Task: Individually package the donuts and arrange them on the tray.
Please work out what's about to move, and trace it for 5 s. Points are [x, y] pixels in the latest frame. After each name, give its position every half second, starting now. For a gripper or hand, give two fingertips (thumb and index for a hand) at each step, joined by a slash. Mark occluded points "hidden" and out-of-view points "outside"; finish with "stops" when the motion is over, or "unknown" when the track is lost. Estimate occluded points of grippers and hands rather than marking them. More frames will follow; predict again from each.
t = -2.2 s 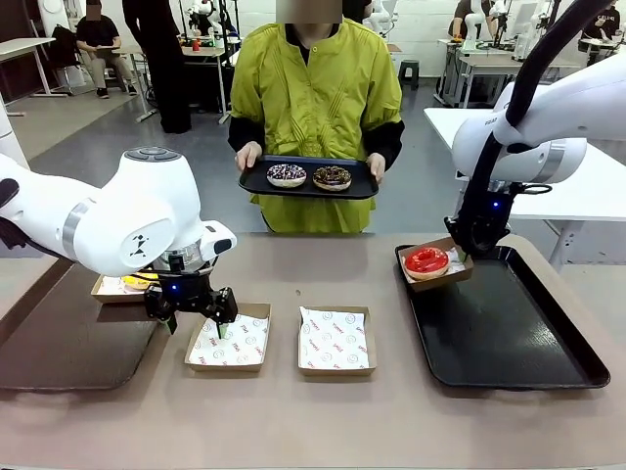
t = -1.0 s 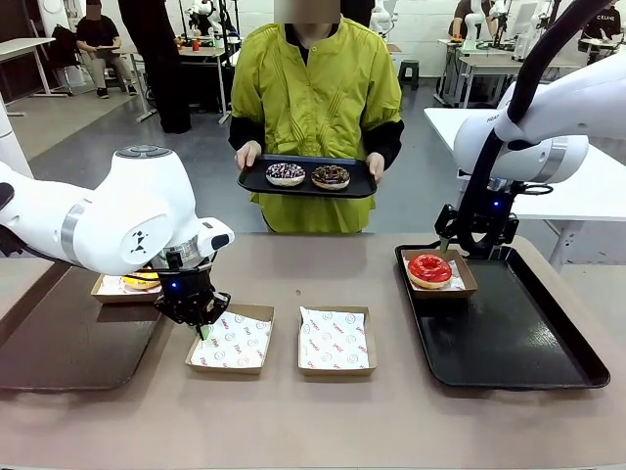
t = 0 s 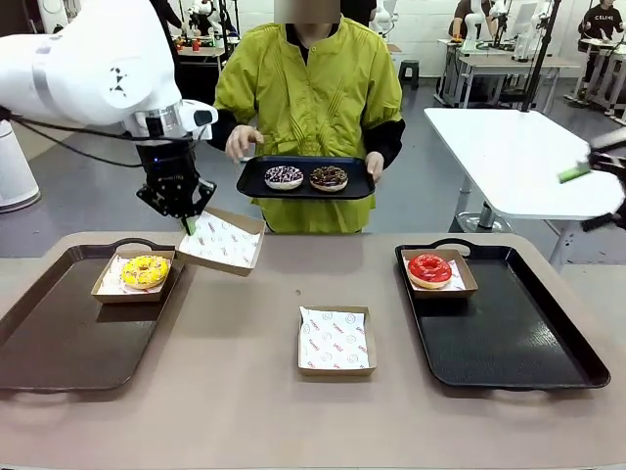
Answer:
paper-lined cardboard box: [222, 241] [223, 219] [224, 215] [224, 216] [224, 218] [224, 219] [224, 219] [224, 218] [224, 218] [225, 218] [167, 244]
chocolate donut with white and purple sprinkles: [284, 177] [284, 176] [279, 172] [258, 161] [244, 193] [232, 218] [232, 217] [232, 216] [232, 216] [233, 216] [178, 243]
dark chocolate donut with golden sprinkles: [329, 178] [328, 177] [329, 177] [333, 176] [334, 179] [333, 181] [320, 181] [309, 179] [308, 180] [318, 179] [324, 180]
small black serving tray: [306, 177] [305, 177] [306, 177] [310, 175] [311, 178] [310, 181] [297, 181] [286, 180] [285, 181] [293, 179] [300, 180]
hand on the left: [262, 141]/[244, 158] [301, 158]/[299, 167] [295, 164]/[297, 175] [281, 150]/[271, 159] [274, 174]/[257, 187] [265, 192]/[244, 205] [243, 180]/[230, 189] [225, 170]/[218, 175] [223, 172]/[216, 176] [233, 170]/[225, 175] [239, 170]/[231, 174]
hand on the right: [370, 173]/[376, 180] [370, 172]/[376, 180] [371, 172]/[376, 180] [374, 171]/[379, 179] [374, 173]/[380, 180] [372, 174]/[378, 181] [360, 174]/[366, 181] [349, 174]/[356, 181] [348, 174]/[354, 181] [358, 173]/[365, 180] [365, 175]/[371, 181]
robot's left gripper: [191, 233]/[191, 233] [194, 210]/[194, 210] [196, 208]/[195, 208] [195, 208]/[195, 208] [195, 208]/[195, 208] [195, 208]/[195, 208] [195, 208]/[195, 208] [195, 208]/[195, 208] [195, 208]/[195, 208] [196, 208]/[195, 208] [153, 214]/[152, 214]
robot's right gripper: [579, 226]/[556, 182] [600, 274]/[589, 230] [595, 277]/[586, 234] [596, 277]/[587, 234] [596, 277]/[587, 234] [596, 277]/[587, 234] [596, 277]/[587, 234] [596, 277]/[587, 234] [596, 277]/[587, 234] [596, 277]/[586, 234] [564, 268]/[534, 233]

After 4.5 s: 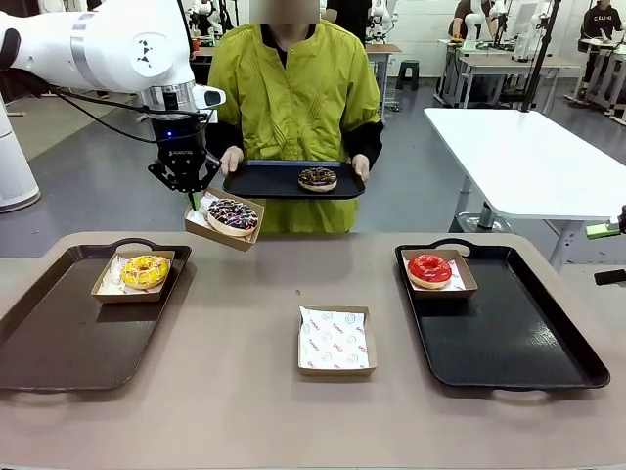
paper-lined cardboard box: [225, 218] [167, 244] [108, 270] [83, 283] [82, 284] [75, 291] [63, 304] [50, 316] [50, 319] [55, 323] [59, 330]
chocolate donut with white and purple sprinkles: [233, 216] [178, 243] [124, 269] [100, 282] [98, 283] [89, 290] [75, 302] [62, 314] [60, 317] [66, 322] [70, 328]
dark chocolate donut with golden sprinkles: [318, 179] [324, 180] [330, 181] stops
small black serving tray: [293, 179] [300, 180] [307, 180] stops
hand on the left: [233, 170]/[225, 175] [239, 170]/[231, 174] [245, 169]/[237, 174] stops
hand on the right: [358, 173]/[365, 180] [365, 175]/[371, 181] [372, 176]/[378, 183] stops
robot's left gripper: [196, 208]/[195, 208] [153, 214]/[152, 214] [70, 255]/[70, 255] [56, 271]/[55, 271] [56, 271]/[56, 271] [37, 281]/[37, 281] [3, 302]/[3, 302] [11, 313]/[10, 313] [12, 313]/[11, 313] [22, 318]/[21, 319] [46, 312]/[2, 315]
robot's right gripper: [596, 277]/[586, 234] [564, 268]/[534, 233] [497, 257]/[450, 234] [472, 268]/[422, 251] [475, 266]/[426, 248] [429, 298]/[377, 289] [406, 321]/[357, 316] [394, 331]/[347, 328] [396, 331]/[349, 328] [398, 338]/[351, 336] [388, 339]/[354, 336]

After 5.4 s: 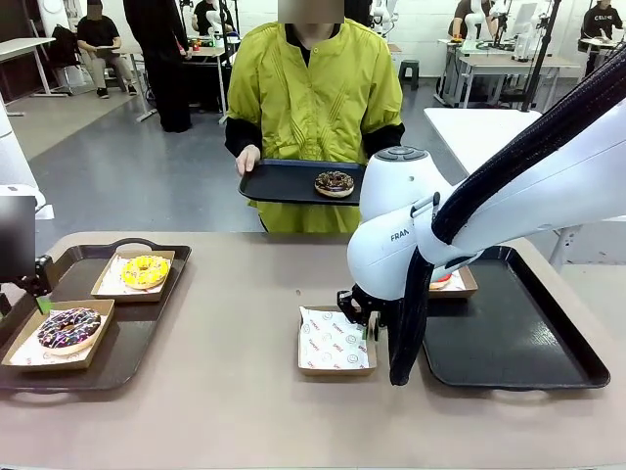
paper-lined cardboard box: [335, 341] [335, 329] [347, 269] [357, 201] [352, 188] [350, 186] [350, 187] [350, 187] [350, 188] [350, 188] [369, 194]
dark chocolate donut with golden sprinkles: [335, 183] [334, 183] [333, 182] [330, 180] [328, 180] [324, 160] [329, 157] [342, 173] [348, 186] [346, 188] [364, 194]
small black serving tray: [310, 182] [309, 182] [309, 180] [307, 180] [304, 180] [304, 180] [307, 182] [311, 185] [311, 186] [300, 185] [289, 184]
hand on the left: [248, 170]/[241, 175] [248, 170]/[241, 175] [248, 167]/[240, 174] [261, 153]/[250, 165] [309, 155]/[299, 166] [337, 151]/[331, 160] [347, 149]/[344, 162] [363, 160]/[362, 179] [361, 160]/[358, 175] [291, 164]/[282, 171] [228, 174]/[220, 180]
hand on the right: outside outside outside [371, 173]/[377, 180] outside outside outside outside outside outside [355, 174]/[361, 181]
robot's left gripper: [49, 311]/[1, 314] [51, 310]/outside [47, 263]/[12, 285] outside outside stops
robot's right gripper: [378, 337]/[364, 336] [371, 334]/[371, 334] [379, 268]/[378, 268] [396, 186]/[395, 186] [385, 180]/[384, 180] [384, 179]/[383, 179] [384, 179]/[384, 179] [384, 179]/[384, 179] [384, 179]/[384, 179] [384, 179]/[384, 179] [389, 183]/[388, 183]

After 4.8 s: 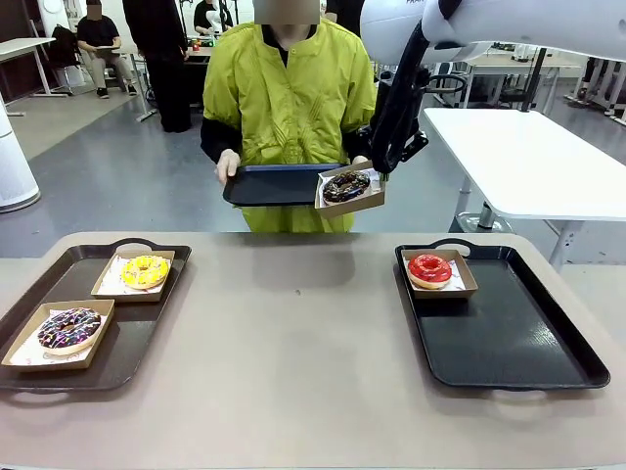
paper-lined cardboard box: [350, 188] [398, 203] [498, 246] [519, 262] [521, 271] [520, 281] [518, 315] [515, 329] [513, 330] stops
dark chocolate donut with golden sprinkles: [346, 188] [390, 203] [488, 248] [509, 265] [510, 274] [509, 283] [507, 317] [505, 330] stops
small black serving tray: [292, 185] [285, 182] [294, 179] [337, 167] [386, 154] [417, 143] [460, 149] [501, 158] [511, 165] [522, 172] [529, 176]
hand on the left: [231, 175]/[223, 182] [224, 172]/[216, 177] [229, 171]/[221, 176] [279, 165]/[276, 173] [340, 159]/[340, 169] [402, 159]/[395, 164] [463, 168]/[455, 173] [508, 180]/[500, 186] [520, 185]/[516, 193] [532, 191]/[532, 200] [536, 195]/[538, 204]
hand on the right: [357, 173]/[363, 180] [351, 175]/[358, 182] [356, 170]/[363, 177] [380, 154]/[389, 159] [403, 135]/[416, 138] [410, 124]/[424, 126] [433, 130]/[447, 130] [460, 138]/[473, 136] [472, 145]/[484, 141] [484, 152]/[496, 146] [490, 157]/[503, 150]
robot's right gripper: [384, 179]/[384, 179] [437, 193]/[437, 193] [545, 234]/[544, 234] [555, 261]/[555, 261] [556, 260]/[555, 260] [555, 270]/[554, 270] [553, 309]/[553, 309] [546, 321]/[540, 320] [550, 324]/[530, 321] [564, 320]/[521, 313] [571, 310]/[527, 299]

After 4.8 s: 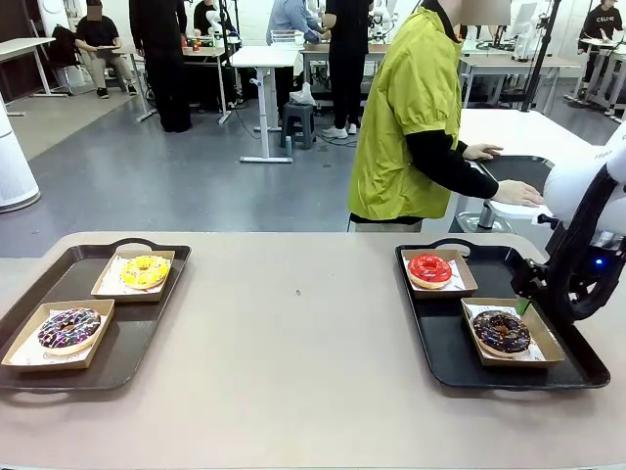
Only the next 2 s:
hand on the left: [539, 195]/[541, 204] [531, 196]/[533, 204] [523, 197]/[526, 204] [515, 198]/[518, 204] [374, 227]/[368, 235]
hand on the right: [491, 157]/[503, 149] [489, 159]/[503, 150] [488, 161]/[503, 152] [486, 163]/[504, 154] [486, 176]/[507, 172]
robot's right gripper: [567, 318]/[522, 311] [620, 263]/[597, 232] outside outside outside

